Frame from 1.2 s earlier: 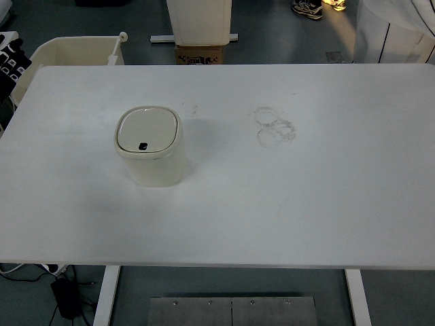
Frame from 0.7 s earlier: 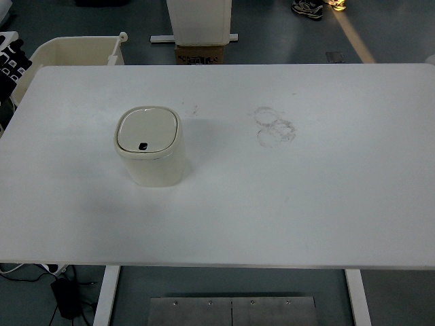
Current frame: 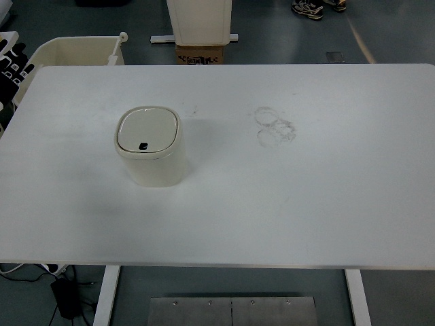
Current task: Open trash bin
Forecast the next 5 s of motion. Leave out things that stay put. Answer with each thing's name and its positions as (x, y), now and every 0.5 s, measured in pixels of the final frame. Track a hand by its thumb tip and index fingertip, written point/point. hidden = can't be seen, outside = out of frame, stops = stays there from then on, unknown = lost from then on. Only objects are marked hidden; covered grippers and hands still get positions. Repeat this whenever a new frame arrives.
black and white robot hand: (3, 102)/(32, 67) (7, 105)/(36, 70) (10, 99)/(37, 62) (36, 49)/(62, 22) outside (214, 59)/(237, 10) (193, 85)/(230, 29) (148, 120)/(190, 65) (116, 146)/(155, 97) (112, 163)/(151, 117) (119, 172)/(159, 128)

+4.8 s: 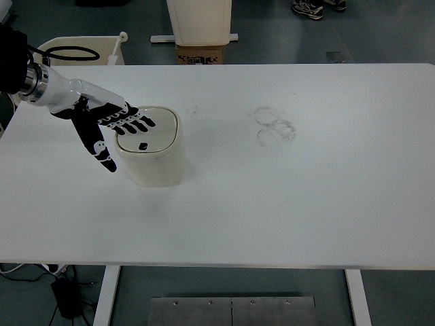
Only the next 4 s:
cream trash bin lid: (147, 130) (147, 130) (147, 129) (146, 129) (145, 101) (144, 93) stops
black and white robot hand: (113, 170)/(154, 125) (120, 176)/(160, 132) (120, 178)/(159, 135) (119, 174)/(158, 131) (125, 133)/(159, 86) (140, 59)/(161, 16) outside outside (24, 43)/(31, 24)

